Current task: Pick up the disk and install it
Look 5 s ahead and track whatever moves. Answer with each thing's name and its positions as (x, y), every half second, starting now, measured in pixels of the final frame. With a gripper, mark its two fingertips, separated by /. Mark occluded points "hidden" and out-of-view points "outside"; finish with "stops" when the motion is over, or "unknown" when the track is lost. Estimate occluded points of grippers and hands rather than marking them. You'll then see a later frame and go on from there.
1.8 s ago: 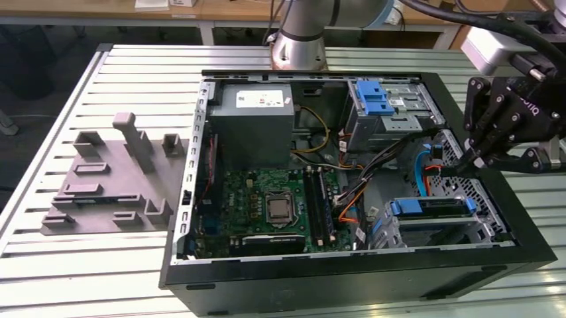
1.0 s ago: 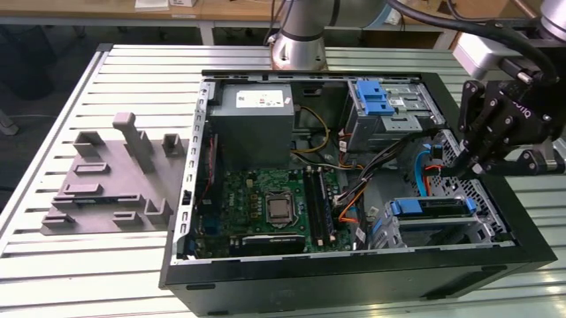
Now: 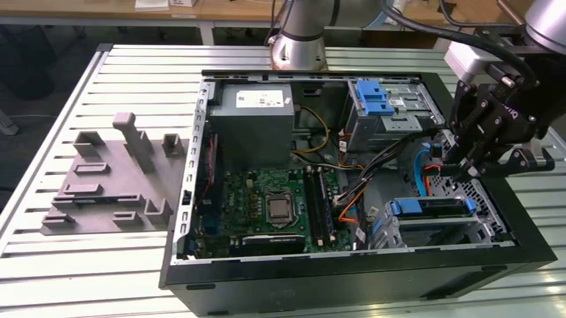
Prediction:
black robot gripper: (444, 161)/(456, 179) (445, 159)/(457, 177) (445, 157)/(457, 176) (444, 160)/(455, 178) (443, 164)/(452, 178) (443, 173)/(447, 178) stops

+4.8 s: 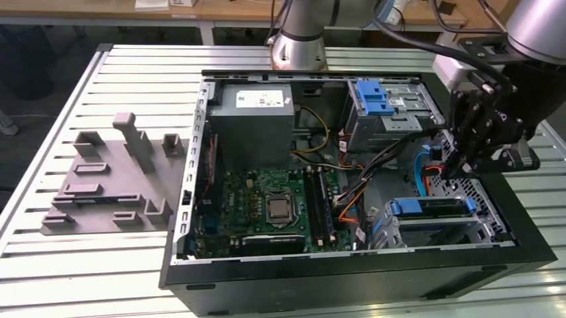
black robot gripper: (442, 173)/(445, 178) (443, 173)/(445, 178) (443, 174)/(446, 178) (444, 174)/(447, 178) (444, 174)/(447, 178) (444, 177)/(447, 181) (445, 180)/(448, 185) (445, 182)/(448, 186) (445, 183)/(448, 187) (446, 185)/(449, 189) (447, 190)/(450, 194)

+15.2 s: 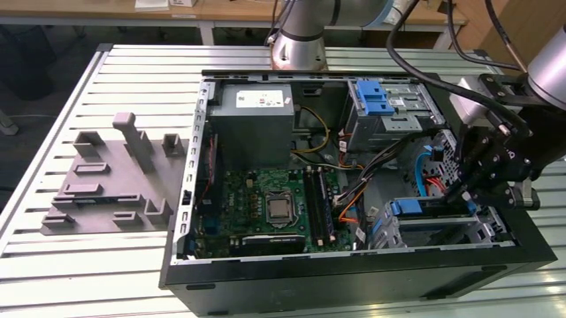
black robot gripper: (444, 199)/(447, 203) (447, 193)/(451, 202) (450, 186)/(456, 201) (451, 187)/(456, 199) (451, 188)/(456, 197) (452, 189)/(455, 195) (452, 190)/(455, 195) (451, 190)/(454, 196) (450, 190)/(453, 195) (452, 185)/(455, 190) (448, 184)/(451, 189)

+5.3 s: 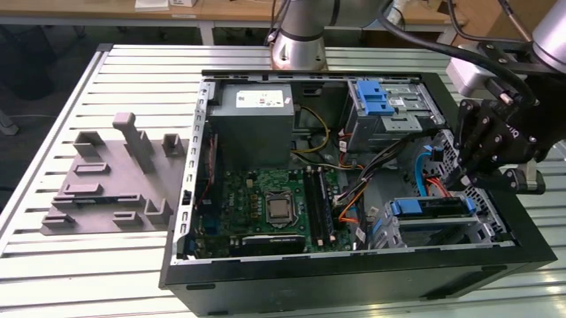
black robot gripper: (445, 184)/(448, 189) (447, 180)/(451, 185) (449, 178)/(453, 183) (449, 175)/(453, 180) (449, 172)/(453, 178) (445, 167)/(448, 172) (440, 161)/(444, 166) (432, 155)/(436, 160) stops

